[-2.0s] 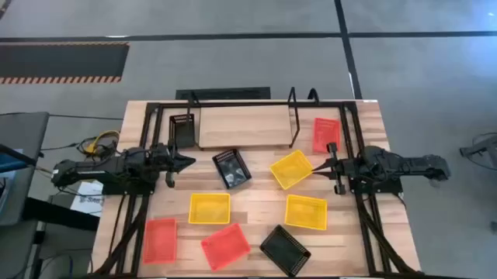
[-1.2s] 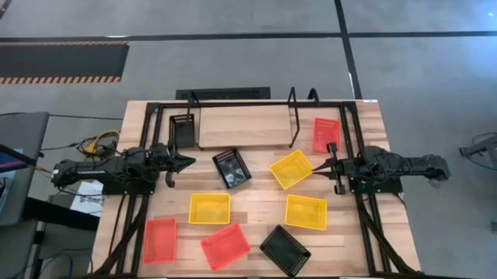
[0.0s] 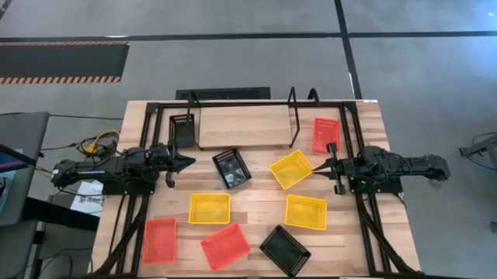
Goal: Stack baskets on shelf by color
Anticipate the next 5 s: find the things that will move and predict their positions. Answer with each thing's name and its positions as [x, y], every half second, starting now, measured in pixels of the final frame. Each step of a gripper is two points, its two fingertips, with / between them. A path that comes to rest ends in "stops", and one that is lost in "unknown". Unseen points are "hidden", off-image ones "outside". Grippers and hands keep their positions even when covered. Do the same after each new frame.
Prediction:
robot's left gripper: [197, 161]/[197, 161] [197, 161]/[197, 161] [197, 161]/[197, 161] [197, 161]/[197, 161] [197, 161]/[197, 161] [197, 161]/[197, 161] [197, 161]/[197, 161] [189, 145]/[189, 146] [181, 122]/[181, 128] [176, 116]/[177, 123] [177, 120]/[178, 127]
robot's right gripper: [312, 173]/[312, 171] [312, 173]/[312, 171] [312, 173]/[312, 171] [312, 173]/[312, 171] [312, 173]/[312, 171] [312, 173]/[312, 171] [315, 171]/[314, 168] [335, 158]/[334, 155] [324, 120]/[324, 117] [325, 98]/[330, 93] [329, 93]/[339, 89]

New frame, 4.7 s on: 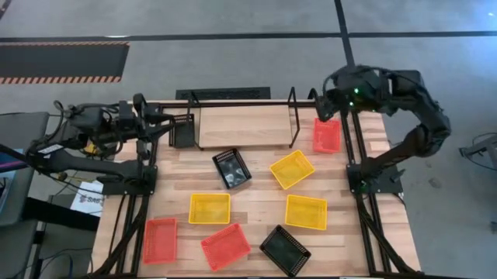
red plastic basket: [326, 136] [326, 136] [326, 136] [326, 136] [325, 136] [323, 134] [325, 113] [311, 91] [262, 105] [266, 112] [269, 116]
robot's left gripper: [176, 117]/[177, 125] [179, 118]/[180, 124] [186, 111]/[190, 116] [189, 109]/[195, 115] [188, 109]/[195, 114] [188, 109]/[195, 114] [189, 109]/[195, 114] [189, 110]/[195, 116] [190, 111]/[196, 117] [187, 114]/[193, 120] [184, 113]/[190, 119]
robot's right gripper: [319, 96]/[328, 90] [337, 100]/[348, 97] [338, 129]/[347, 127] [331, 137]/[340, 138] [332, 140]/[341, 140] [333, 145]/[334, 145] [334, 121]/[334, 121] [310, 85]/[310, 85] [273, 110]/[273, 110] [275, 124]/[275, 124] [280, 126]/[280, 126]

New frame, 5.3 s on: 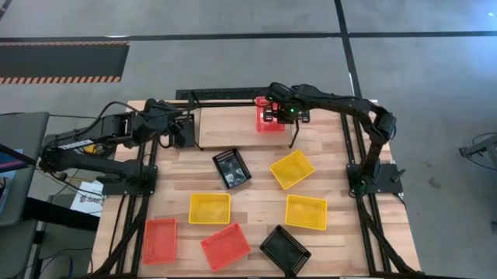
red plastic basket: [270, 115] [262, 115] [247, 105] [242, 120] [253, 121] [260, 121] [263, 122] [266, 122] [266, 122] [259, 121] [250, 121]
robot's right gripper: [279, 125]/[279, 125] [274, 121]/[274, 121] [256, 111]/[256, 111] [250, 131]/[250, 130] [263, 125]/[263, 125] [272, 128]/[272, 128] [278, 128]/[278, 128] [279, 128]/[280, 128] [275, 127]/[279, 127] [265, 123]/[271, 122] [256, 121]/[261, 120]

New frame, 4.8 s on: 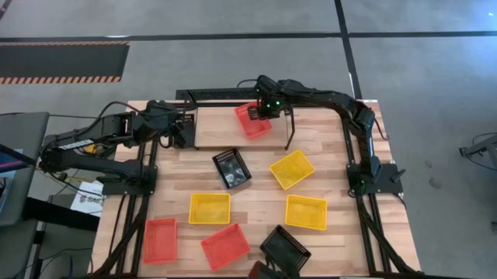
red plastic basket: [253, 120] [246, 122] [245, 123] [244, 123] [244, 123] [245, 124] [243, 121] [242, 117] [242, 115] [243, 116] [246, 119]
robot's right gripper: [258, 120]/[264, 119] [253, 125]/[258, 124] [250, 117]/[255, 116] [243, 113]/[243, 113] [247, 124]/[247, 124] [247, 142]/[248, 142] [237, 122]/[237, 122] [254, 88]/[254, 88] [238, 122]/[238, 122] [247, 125]/[247, 125] [256, 125]/[256, 125]

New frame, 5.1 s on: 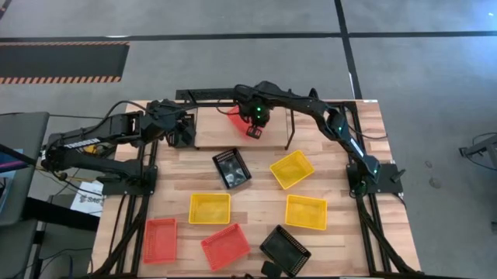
red plastic basket: [246, 119] [250, 124] [252, 126] [252, 126] [253, 126] [255, 124] stops
robot's left gripper: [187, 113]/[194, 118] [188, 114]/[194, 119] [188, 114]/[194, 119] [188, 115]/[194, 120] [188, 115]/[194, 119] [188, 115]/[194, 119] [188, 115]/[194, 120] [187, 120]/[193, 125] [168, 174]/[170, 178] [167, 212]/[168, 218] [158, 223]/[158, 229]
robot's right gripper: [261, 126]/[261, 126] [268, 134]/[268, 134] [254, 123]/[254, 123] [250, 115]/[250, 115] [253, 116]/[253, 116] [254, 119]/[254, 119] [266, 113]/[266, 113] [257, 113]/[257, 113] [281, 82]/[281, 82] [309, 71]/[309, 71] [300, 74]/[300, 74]

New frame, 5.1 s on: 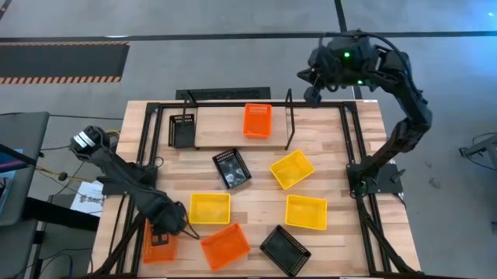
red plastic basket: [160, 240] [160, 240] [160, 240] [167, 226] [183, 189] [199, 153] [210, 130] [218, 116] [224, 108] [228, 111] [229, 113]
yellow plastic basket: [210, 208] [210, 208] [210, 208] [215, 207] [228, 203] [240, 199] [245, 197] stops
robot's left gripper: [160, 223]/[161, 229] [167, 211]/[168, 216] [169, 215]/[169, 220] [167, 216]/[166, 221] [170, 213]/[170, 213] [188, 150]/[188, 150] [200, 105]/[200, 105] [202, 99]/[202, 99] [213, 95]/[213, 95] [216, 97]/[216, 97] [218, 98]/[218, 98]
robot's right gripper: [297, 76]/[297, 76] [294, 78]/[294, 78] [294, 79]/[294, 78] [294, 80]/[295, 80] [294, 79]/[294, 79] [292, 78]/[292, 78] [271, 83]/[271, 83] [249, 97]/[252, 91] [237, 111]/[241, 100] [239, 112]/[243, 102] [242, 106]/[242, 105]

